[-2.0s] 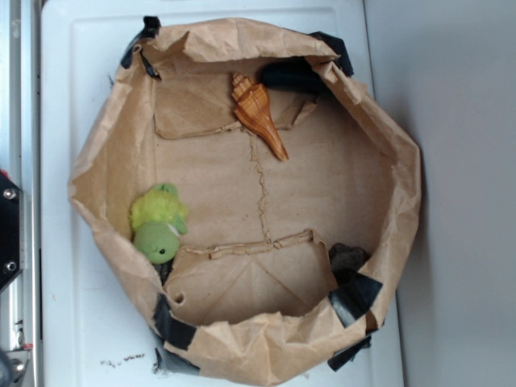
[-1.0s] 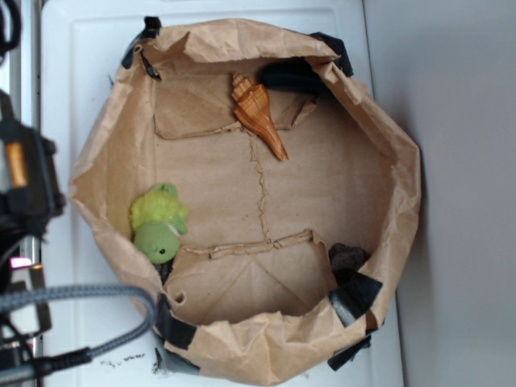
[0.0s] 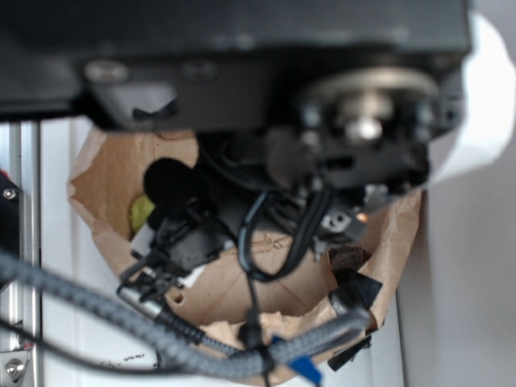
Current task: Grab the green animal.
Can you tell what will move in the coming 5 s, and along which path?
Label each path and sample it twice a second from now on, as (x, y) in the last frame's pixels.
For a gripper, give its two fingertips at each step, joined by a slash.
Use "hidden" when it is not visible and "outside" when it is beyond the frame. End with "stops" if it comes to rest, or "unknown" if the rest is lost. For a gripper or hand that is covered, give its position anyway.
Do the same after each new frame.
robot gripper: (230, 193)/(302, 141) (236, 190)/(302, 141) (238, 177)/(294, 133) (225, 184)/(278, 142) (215, 191)/(263, 149) (193, 214)/(230, 166) (173, 254)/(193, 198) (180, 251)/(200, 195) (173, 238)/(189, 181) (146, 238)/(163, 181) (143, 238)/(157, 184)

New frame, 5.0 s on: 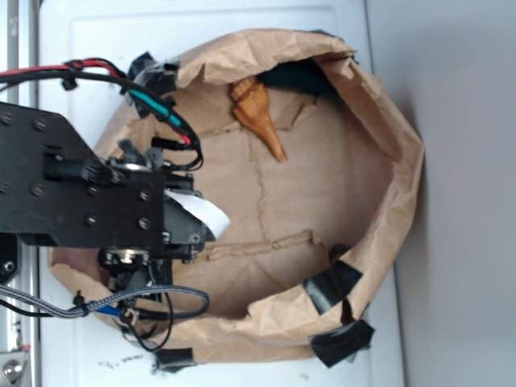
green plush turtle: hidden (166, 213) (168, 214) hidden hidden (168, 207) (168, 204) (168, 201) (176, 202) (175, 206) (196, 215)
robot gripper: (143, 238)/(157, 184) (150, 240)/(164, 188) (155, 238)/(171, 186) (160, 232)/(174, 179) (164, 230)/(176, 177) (173, 223)/(194, 178) (169, 216)/(198, 176) (163, 205)/(199, 175) (161, 181)/(206, 181) (162, 184)/(202, 190) (183, 197)/(219, 203)

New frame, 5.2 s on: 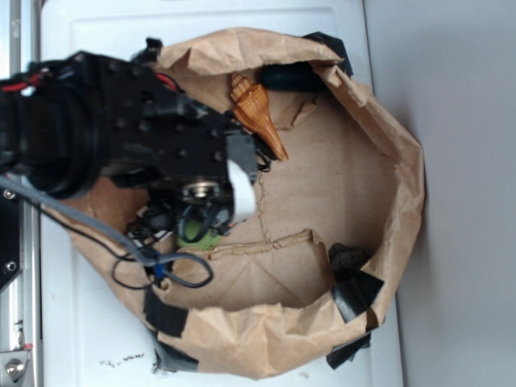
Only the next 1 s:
green plush turtle: (205, 219) (224, 220) (246, 179)
robot gripper: (191, 202)/(226, 208) (209, 203)/(243, 207) (228, 163)/(265, 163)

